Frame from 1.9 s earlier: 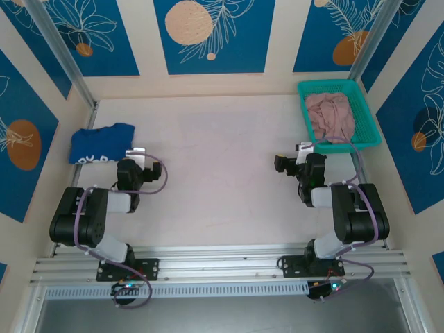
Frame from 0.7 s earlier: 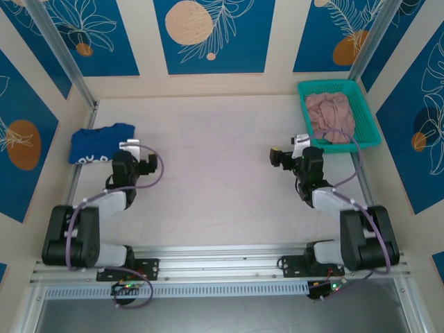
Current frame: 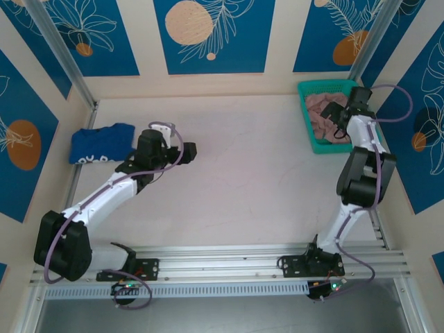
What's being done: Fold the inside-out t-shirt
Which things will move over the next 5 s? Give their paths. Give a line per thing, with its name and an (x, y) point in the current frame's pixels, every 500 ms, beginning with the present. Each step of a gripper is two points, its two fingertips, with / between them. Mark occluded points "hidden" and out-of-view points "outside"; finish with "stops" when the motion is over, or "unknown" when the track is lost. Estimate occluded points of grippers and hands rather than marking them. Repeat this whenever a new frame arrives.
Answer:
pink t-shirt: (330, 118) (330, 118) (330, 117) (321, 75) (241, 114) (227, 154) (228, 162) (228, 162) (220, 163) (209, 167) (206, 169)
robot's left gripper: (171, 146)/(193, 146) (174, 152)/(197, 153) (169, 153)/(193, 154) (160, 151)/(185, 150) (137, 157)/(164, 153) (149, 178)/(173, 176) (204, 198)/(222, 207) (224, 194)/(229, 196) (164, 157)/(164, 157) (130, 162)/(145, 160) (205, 185)/(222, 193)
robot's right gripper: (328, 113)/(347, 127) (322, 112)/(338, 123) (326, 117)/(327, 118) (318, 46)/(319, 46) (258, 50)/(259, 50) (252, 130)/(264, 132) (252, 183)/(267, 185) (250, 187)/(252, 187) (267, 148)/(268, 148) (257, 147)/(257, 147) (248, 172)/(249, 172)

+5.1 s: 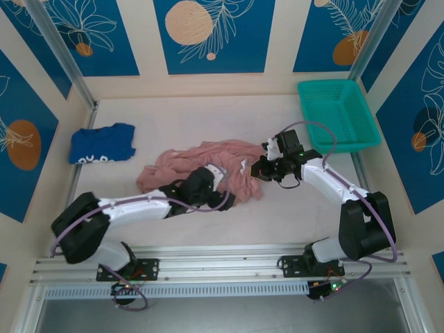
pink t-shirt: (205, 169) (208, 168) (210, 169) (210, 173) (218, 173) (236, 169) (254, 166) (234, 174) (236, 174) (228, 176) (221, 177)
robot's left gripper: (217, 188)/(232, 196) (247, 182)/(253, 185) (229, 169)/(229, 169) (185, 165)/(185, 165) (183, 166)/(183, 166) (178, 129)/(178, 129) (185, 123)/(185, 123) (187, 134)/(187, 134) (187, 134)/(187, 134) (154, 121)/(154, 121) (132, 107)/(133, 107)
robot's right gripper: (250, 174)/(251, 174) (257, 175)/(258, 176) (262, 170)/(269, 173) (247, 181)/(257, 183) (224, 197)/(232, 199) (260, 123)/(260, 123) (261, 120)/(268, 122) (222, 188)/(233, 185) (199, 188)/(206, 186) (252, 143)/(253, 143) (284, 113)/(284, 113)

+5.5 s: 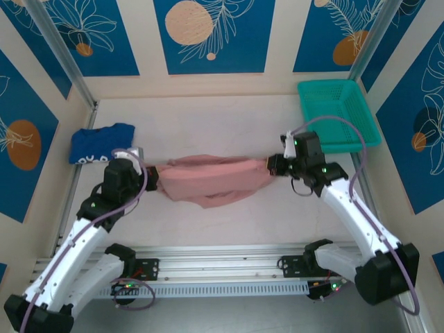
pink t-shirt: (214, 179) (209, 115) (209, 151) (218, 121) (218, 79) (219, 139) (219, 162) stops
robot's left gripper: (155, 169)/(155, 169) (112, 82)/(113, 82) (100, 85)/(100, 85) (149, 47)/(149, 47) (136, 75)/(136, 75) (166, 212)/(173, 210) (172, 199)/(185, 200) (226, 188)/(234, 202) (232, 195)/(232, 195) (228, 166)/(228, 166) (228, 165)/(228, 165)
robot's right gripper: (269, 162)/(270, 162) (296, 73)/(297, 72) (326, 87)/(327, 87) (291, 35)/(291, 35) (300, 49)/(301, 49) (285, 182)/(291, 184) (272, 178)/(280, 180) (270, 177)/(278, 180) (273, 178)/(282, 181) (231, 208)/(239, 200) (217, 191)/(223, 186)

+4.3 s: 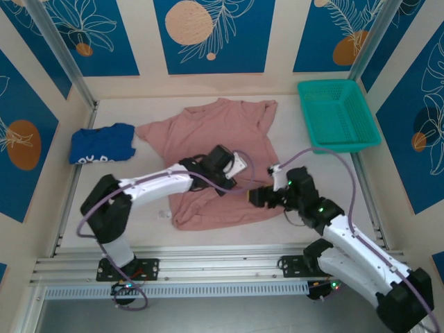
pink t-shirt: (219, 162) (219, 161) (217, 158) (215, 156) (217, 157) (212, 158) (209, 158) (214, 156) (216, 155) (219, 162) (221, 165)
robot's left gripper: (230, 181)/(230, 181) (228, 166)/(228, 166) (231, 159)/(231, 159) (237, 155)/(237, 155) (252, 160)/(252, 160) (257, 155)/(257, 155) (226, 134)/(226, 134) (169, 117)/(169, 117) (178, 124)/(178, 124) (158, 155)/(158, 155) (145, 175)/(155, 171)
robot's right gripper: (249, 192)/(260, 188) (220, 198)/(226, 193) (218, 185)/(223, 181) (217, 168)/(223, 165) (218, 156)/(229, 152) (218, 152)/(234, 149) (225, 155)/(225, 155) (231, 147)/(231, 147) (220, 136)/(220, 136) (240, 117)/(241, 117) (250, 118)/(250, 118)

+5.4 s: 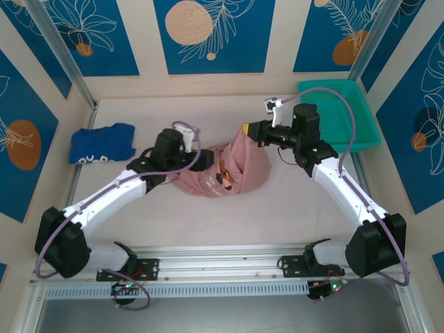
pink t-shirt: (222, 166) (226, 163) (228, 170) (231, 177) (234, 173) (237, 161) (240, 148) (239, 159) (239, 170) (239, 176) (239, 176)
robot's left gripper: (196, 152)/(212, 155) (223, 154)/(223, 154) (180, 143)/(180, 143) (181, 184)/(191, 185) (207, 169)/(220, 173) (214, 155)/(214, 155) (190, 154)/(191, 154) (220, 199)/(227, 208) (205, 170)/(217, 175) (213, 166)/(224, 171) (219, 168)/(222, 169)
robot's right gripper: (244, 126)/(244, 126) (255, 119)/(255, 119) (266, 108)/(267, 108) (255, 178)/(255, 179) (264, 187)/(264, 187) (271, 144)/(272, 144) (272, 109)/(273, 109) (276, 169)/(276, 170) stops

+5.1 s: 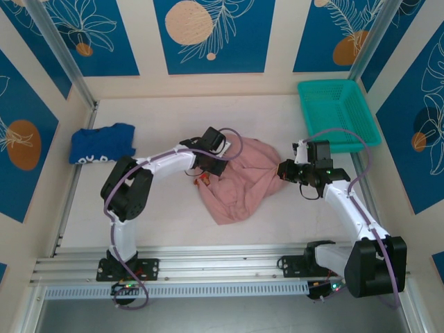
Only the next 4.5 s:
pink t-shirt: (239, 176) (235, 170) (224, 161) (228, 166) (229, 167) (226, 167) (223, 167) (231, 146) (240, 128) (237, 153)
robot's left gripper: (221, 168)/(221, 168) (211, 146)/(211, 146) (170, 129)/(171, 129) (192, 168)/(208, 173) (224, 182)/(228, 184) (208, 161)/(209, 161) (202, 158)/(202, 158) (188, 132)/(189, 132) (169, 81)/(169, 81) (178, 121)/(178, 121)
robot's right gripper: (279, 169)/(279, 169) (274, 156)/(274, 156) (251, 132)/(252, 132) (242, 135)/(242, 135) (244, 131)/(244, 131) (251, 146)/(265, 145) (242, 182)/(249, 182) (263, 128)/(263, 128) (286, 75)/(287, 75) (272, 122)/(272, 122)

